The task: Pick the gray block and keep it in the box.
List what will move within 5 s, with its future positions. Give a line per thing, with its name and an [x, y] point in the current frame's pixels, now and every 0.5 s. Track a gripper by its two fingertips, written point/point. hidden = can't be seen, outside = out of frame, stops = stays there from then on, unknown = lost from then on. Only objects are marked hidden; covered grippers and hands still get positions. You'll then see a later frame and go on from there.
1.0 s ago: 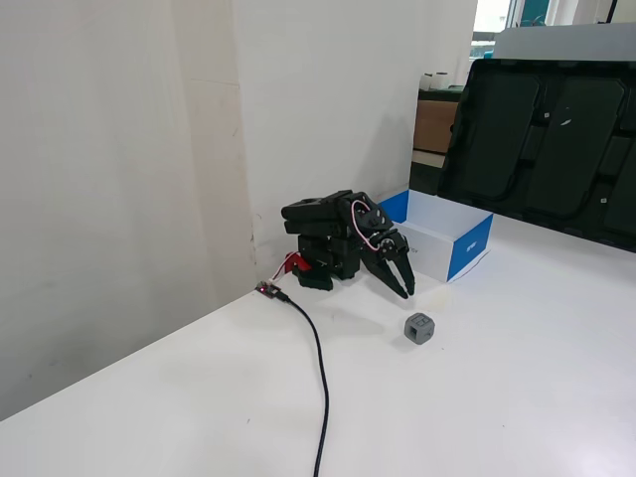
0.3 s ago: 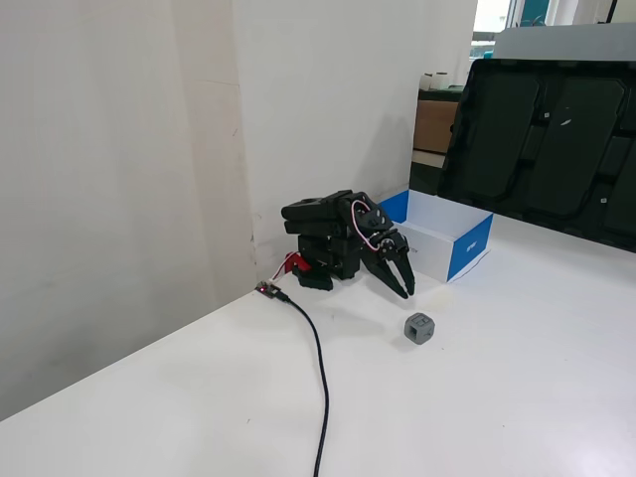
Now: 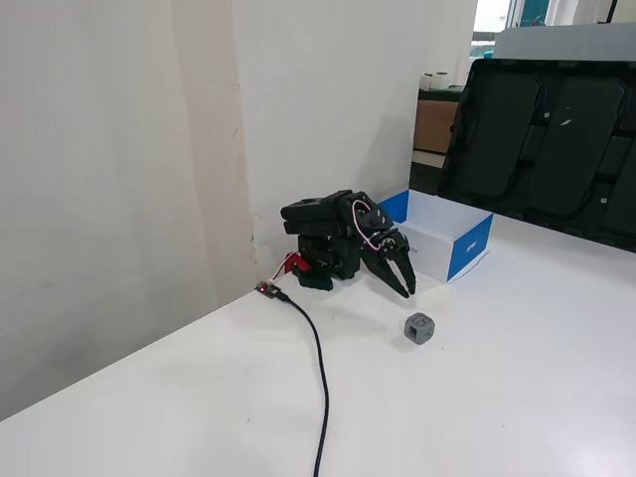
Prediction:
gray block: [419, 328] [419, 328] [419, 328] [419, 328] [419, 328] [419, 328] [417, 326] [416, 325] [419, 318] [438, 288] [460, 235]
gripper: [409, 298]/[409, 298] [409, 298]/[409, 298] [405, 296]/[405, 296] [407, 293]/[408, 293] [408, 303]/[425, 309] [411, 316]/[431, 326] [414, 321]/[433, 332] [413, 328]/[429, 338] [412, 328]/[424, 335] [437, 297]/[452, 299] [460, 243]/[477, 239]

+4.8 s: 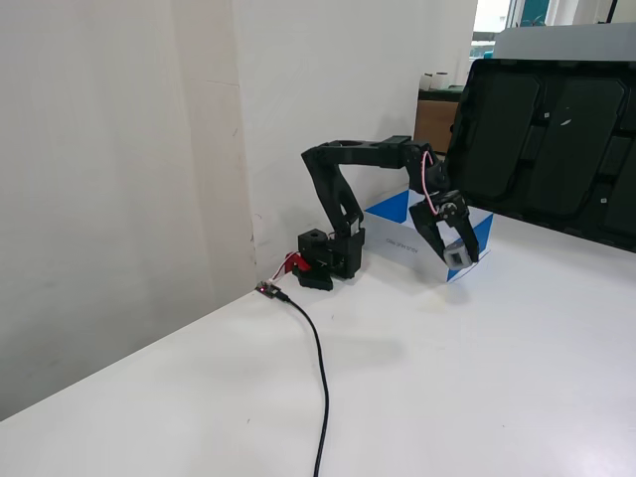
gray block: [458, 256] [463, 203] [448, 190] [437, 197] [449, 233] [452, 241] stops
gripper: [454, 266]/[470, 264] [457, 215]/[471, 208] [442, 202]/[452, 194] [431, 208]/[440, 201] [423, 220]/[440, 212] [446, 210]/[446, 210] [441, 241]/[441, 241] [420, 282]/[420, 282] [417, 289]/[417, 289] [411, 300]/[411, 300] [402, 302]/[402, 302]

